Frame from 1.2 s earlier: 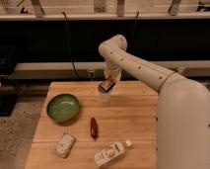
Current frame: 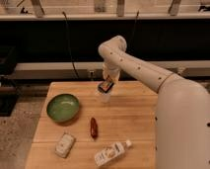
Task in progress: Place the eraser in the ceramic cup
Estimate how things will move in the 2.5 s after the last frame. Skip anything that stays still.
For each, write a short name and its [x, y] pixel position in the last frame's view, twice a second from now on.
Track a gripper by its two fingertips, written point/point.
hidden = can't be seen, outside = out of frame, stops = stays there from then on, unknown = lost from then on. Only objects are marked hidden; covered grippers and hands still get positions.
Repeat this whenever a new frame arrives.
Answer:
robot's right gripper: [111, 83]/[110, 82] [112, 84]/[109, 83] [111, 83]/[110, 83] [112, 82]/[111, 81] [113, 81]/[111, 80] [119, 83]/[105, 77]

